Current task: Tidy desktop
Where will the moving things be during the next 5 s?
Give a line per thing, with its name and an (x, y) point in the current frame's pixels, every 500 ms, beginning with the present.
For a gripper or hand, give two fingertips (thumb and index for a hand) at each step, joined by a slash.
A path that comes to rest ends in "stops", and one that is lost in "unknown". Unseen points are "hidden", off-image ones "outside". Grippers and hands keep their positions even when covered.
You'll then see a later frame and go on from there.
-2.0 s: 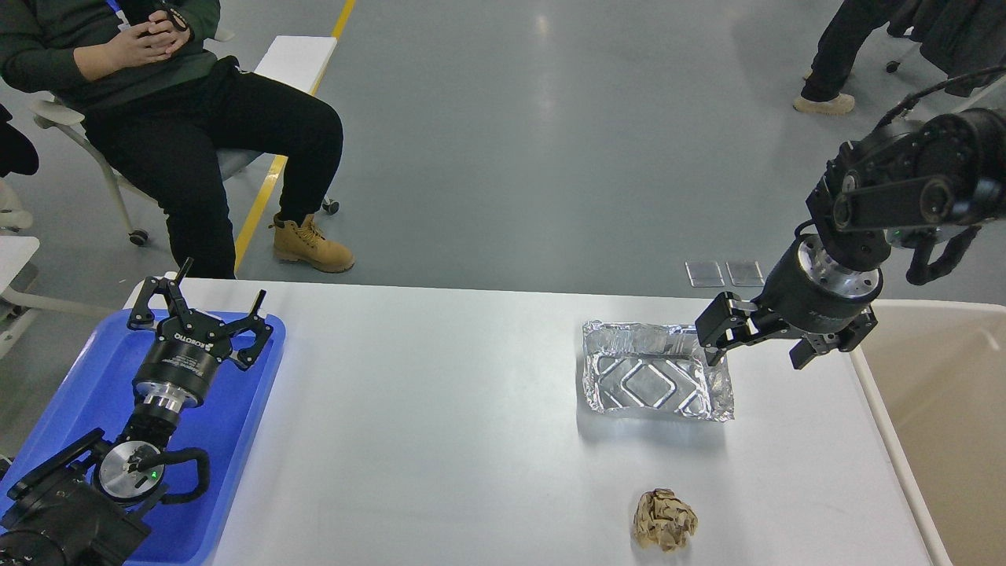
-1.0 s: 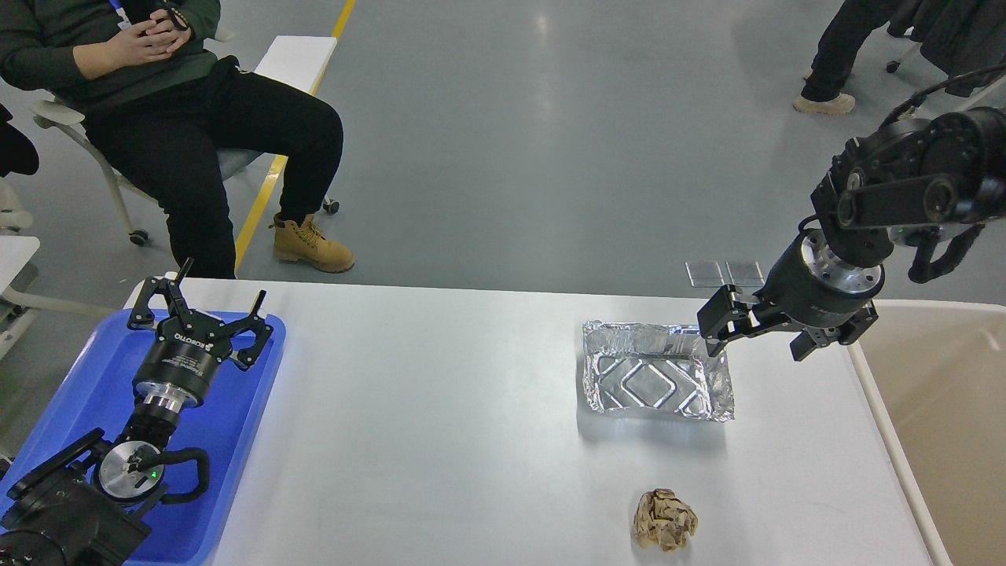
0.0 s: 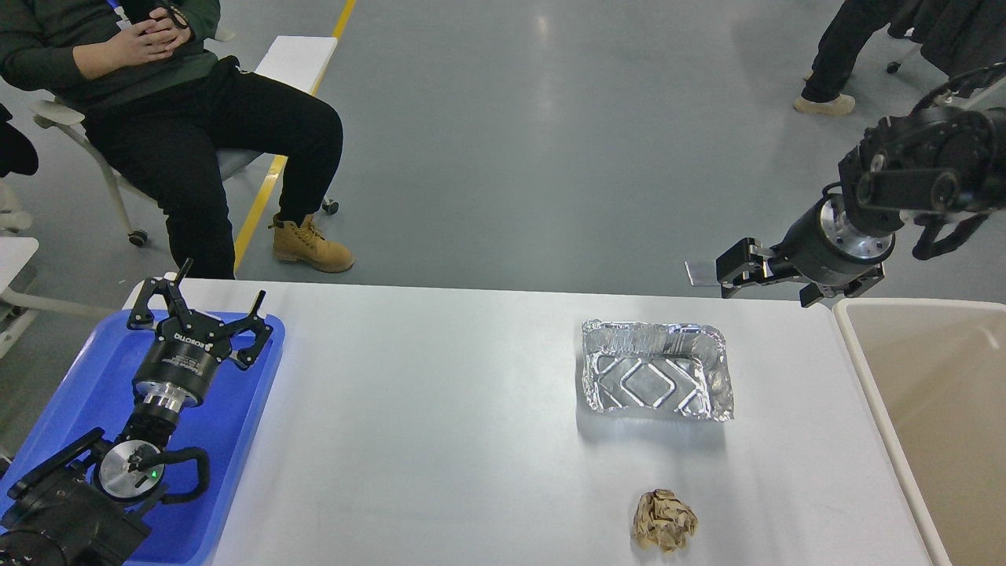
aluminum foil tray: (656, 371) (656, 371) (656, 371) (656, 371) (656, 370) (660, 361) (664, 353) (683, 329) (698, 300) (703, 271) (733, 226)
human hand on the left: (156, 20)/(176, 31) (153, 16)/(167, 24) (136, 10)/(150, 19) (119, 4)/(133, 15) (96, 3)/(112, 16) outside outside outside outside outside outside
human hand on the right: (153, 11)/(154, 39) (143, 6)/(156, 32) (171, 51)/(182, 73) (199, 97)/(208, 114) (203, 117)/(212, 132) (202, 95)/(209, 109) (202, 73)/(207, 85) (215, 59)/(225, 72) (225, 72)/(235, 84) (234, 82)/(247, 94) (237, 81)/(249, 93)
robot's right gripper: (719, 285)/(787, 294) (722, 299)/(783, 310) (726, 342)/(783, 356) (711, 361)/(766, 374) (708, 372)/(755, 382) (715, 393)/(715, 393) (710, 381)/(710, 381) (744, 343)/(744, 343) (763, 312)/(763, 312) (771, 290)/(771, 290) (781, 269)/(781, 269)

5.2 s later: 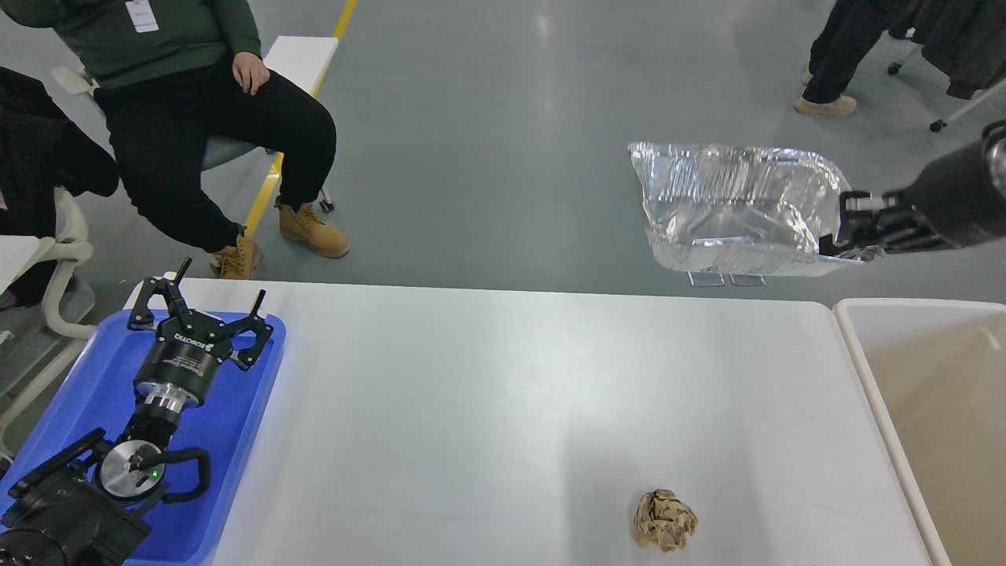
aluminum foil tray: (744, 211) (879, 211) (986, 254) (996, 333) (976, 381) (965, 414) (962, 421) hidden hidden hidden hidden
robot's right gripper: (809, 244)/(809, 244) (996, 236)/(996, 236) outside outside outside outside outside outside outside (974, 125)/outside (819, 144)/(883, 169)

